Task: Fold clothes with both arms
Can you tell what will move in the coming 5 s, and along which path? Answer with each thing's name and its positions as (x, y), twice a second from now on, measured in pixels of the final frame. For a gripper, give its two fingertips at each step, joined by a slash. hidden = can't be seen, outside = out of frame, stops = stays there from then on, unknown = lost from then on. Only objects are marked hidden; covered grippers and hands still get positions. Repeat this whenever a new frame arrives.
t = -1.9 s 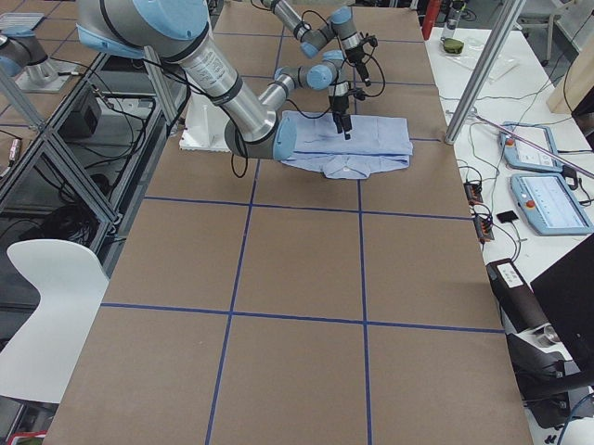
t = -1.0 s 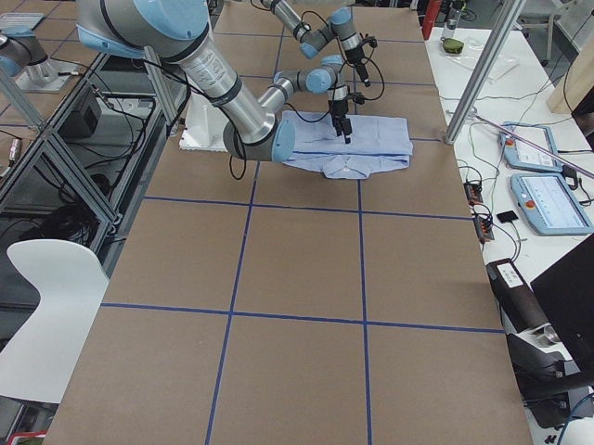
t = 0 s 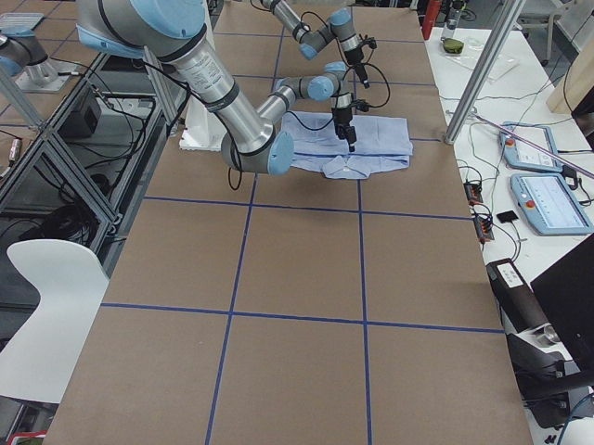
robot's left gripper: (364, 83)/(367, 88) (363, 84)/(366, 89) (363, 85)/(367, 89) (363, 85)/(366, 88) (356, 81)/(359, 84) (327, 82)/(330, 84) (300, 98)/(304, 102) (288, 107)/(292, 114) (289, 113)/(292, 119) stops
robot's right gripper: (343, 147)/(352, 152) (342, 154)/(352, 160) (343, 170)/(354, 176) (350, 174)/(362, 180) (343, 151)/(355, 161) (325, 130)/(333, 145) (316, 119)/(319, 137) (314, 114)/(316, 133) stops

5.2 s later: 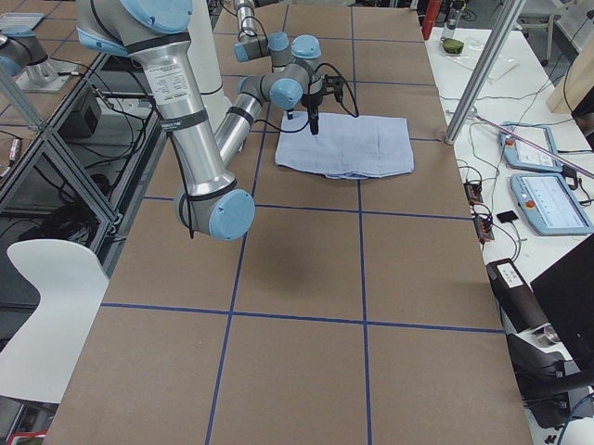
robot's right gripper: (313, 114)/(315, 134) (313, 115)/(315, 134) (313, 115)/(314, 134) (307, 115)/(305, 134) (297, 125)/(291, 143) (286, 136)/(277, 152) (283, 147)/(273, 162) (285, 145)/(275, 160) (287, 147)/(278, 162) stops

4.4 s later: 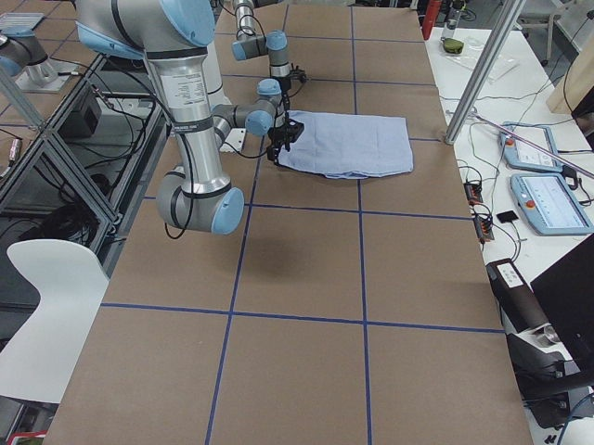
robot's left gripper: (286, 117)/(286, 117) (286, 117)/(286, 117) (286, 117)/(286, 117) (286, 116)/(286, 117) (286, 116)/(286, 117) (286, 117)/(286, 117) (286, 116)/(286, 117) (286, 116)/(286, 117) (286, 116)/(286, 116) (285, 113)/(285, 114) (280, 106)/(280, 106)
robot's right gripper: (287, 151)/(277, 165) (287, 152)/(277, 166) (286, 152)/(276, 166) (285, 154)/(276, 166) (285, 154)/(276, 167) (285, 155)/(276, 167) (284, 157)/(278, 165) (282, 159)/(281, 162) (284, 157)/(284, 158) (284, 152)/(284, 153) (273, 142)/(273, 142)

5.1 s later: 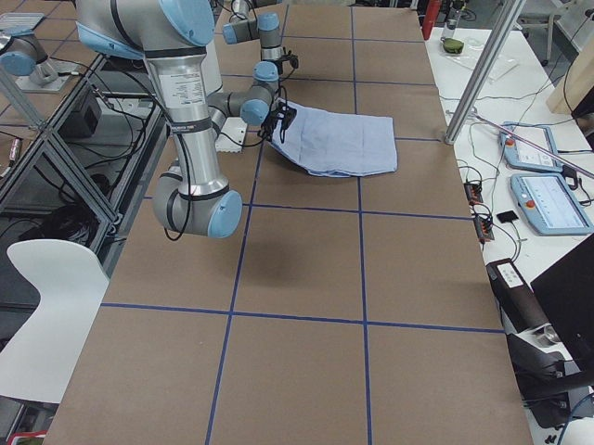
light blue shirt: (334, 140) (320, 139) (308, 138) (311, 141) (317, 141) (321, 141) (325, 141) stops
robot's left gripper: (278, 105)/(278, 106) (261, 97)/(261, 97) (251, 88)/(251, 88) (270, 82)/(270, 82) (302, 88)/(302, 88) (327, 94)/(327, 94) (336, 100)/(336, 100) (337, 101)/(337, 101) (338, 105)/(338, 105) (341, 106)/(341, 106) (347, 95)/(351, 99)
robot's right gripper: (270, 141)/(270, 141) (251, 130)/(251, 131) (249, 127)/(249, 127) (277, 123)/(277, 124) (302, 126)/(302, 126) (325, 136)/(325, 136) (336, 136)/(336, 136) (340, 138)/(339, 138) (344, 143)/(344, 143) (345, 144)/(344, 145) (353, 132)/(345, 147)

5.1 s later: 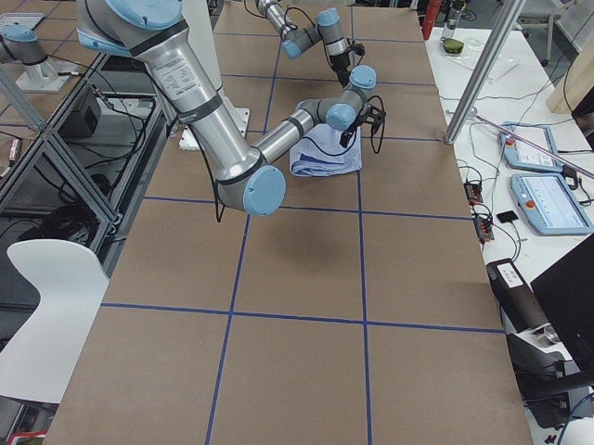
robot's left gripper: (347, 93)/(352, 98) (348, 86)/(353, 90) (349, 77)/(352, 83) (351, 73)/(355, 79) (352, 67)/(356, 73) (353, 65)/(357, 71) (357, 59)/(359, 65) (371, 25)/(369, 33) outside outside outside
robot's right gripper: (353, 130)/(344, 147) (345, 120)/(337, 138) (329, 116)/(326, 133) (334, 116)/(333, 132) (343, 121)/(345, 135) (358, 122)/(361, 135) (379, 118)/(382, 134) (395, 135)/(401, 153) (396, 185)/(406, 210) (368, 245)/(380, 275) (352, 262)/(362, 293)

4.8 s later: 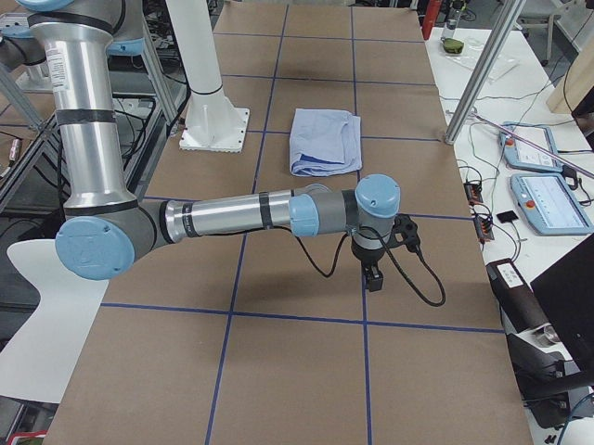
robot's right gripper: (359, 256)/(369, 286) (341, 276)/(348, 308) (334, 287)/(340, 319) (332, 288)/(336, 320) (327, 287)/(329, 320) (324, 289)/(326, 322) (319, 290)/(318, 322) (315, 285)/(310, 317) stops

